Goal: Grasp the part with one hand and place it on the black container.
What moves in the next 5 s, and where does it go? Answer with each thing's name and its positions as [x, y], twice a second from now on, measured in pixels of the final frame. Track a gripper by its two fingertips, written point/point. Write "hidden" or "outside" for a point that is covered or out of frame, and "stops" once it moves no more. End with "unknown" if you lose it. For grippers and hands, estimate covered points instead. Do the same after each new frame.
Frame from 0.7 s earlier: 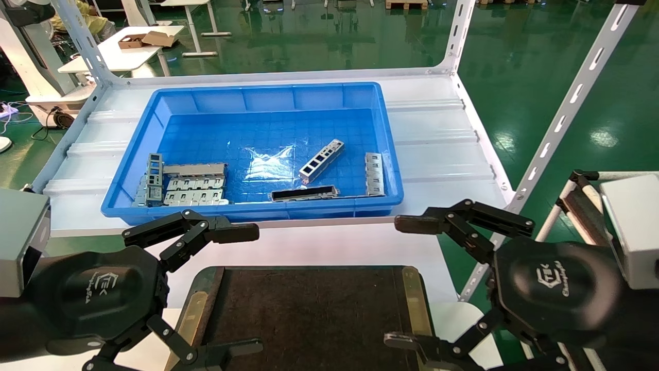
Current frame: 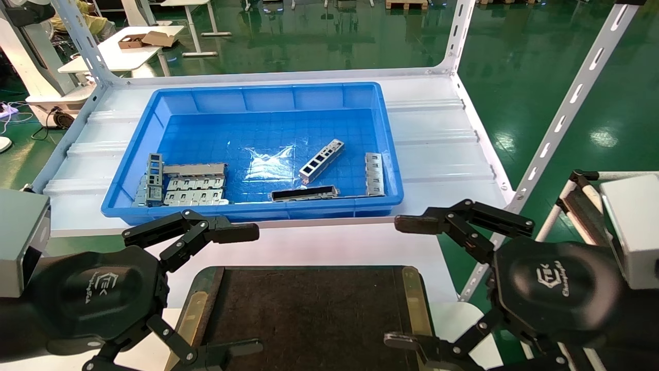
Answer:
slotted silver metal bracket: [322, 162] [322, 162] [322, 162] [322, 162] [322, 162] [322, 162] [322, 162] [322, 162] [322, 162] [320, 160] [328, 183]
robot's left gripper: [245, 338]/[245, 245] [250, 326]/[247, 239] [277, 258]/[265, 195] [311, 180]/[290, 142] [326, 163]/[302, 135] [315, 155]/[287, 133] [318, 164]/[290, 144] [323, 171]/[295, 152] [322, 173]/[300, 159] [316, 167]/[305, 160] [323, 138]/[316, 135]
robot's right gripper: [395, 341]/[395, 223] [395, 340]/[395, 223] [395, 340]/[395, 223] [395, 340]/[395, 223] [395, 340]/[395, 223] [395, 340]/[395, 223] [395, 340]/[395, 223] [393, 338]/[394, 224] [383, 320]/[385, 235] [374, 293]/[375, 255] [372, 278]/[373, 269]

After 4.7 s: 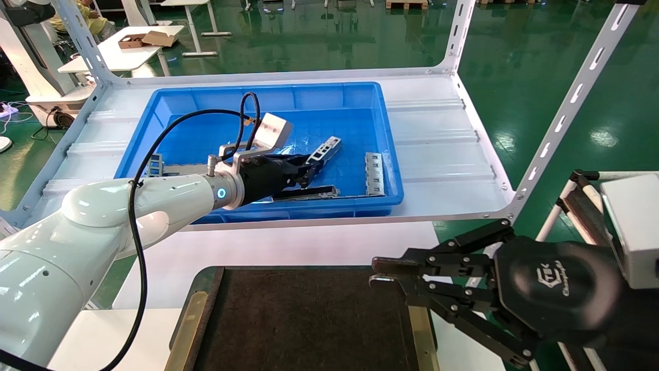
slotted silver metal bracket: [319, 159] [334, 198] [349, 238] [357, 276] [336, 303] [321, 314] [320, 307] [321, 311] [319, 314] [321, 317] [322, 319]
robot's left gripper: [317, 159]/[309, 154] [334, 133]/[328, 130] [343, 199]/[338, 193] [338, 291]/[333, 284] [328, 335]/[322, 330] [318, 322]/[311, 321] [320, 317]/[313, 317] [321, 322]/[314, 323] [319, 323]/[312, 324] [325, 314]/[314, 315] [340, 305]/[316, 301]
robot's right gripper: [373, 285]/[374, 262] [372, 276]/[373, 270] [372, 276]/[373, 270] [372, 276]/[373, 270] [372, 276]/[373, 270] [372, 276]/[373, 270] [372, 276]/[372, 270] [372, 276]/[372, 270] [372, 276]/[372, 270] [373, 284]/[374, 263] [378, 309]/[380, 243]

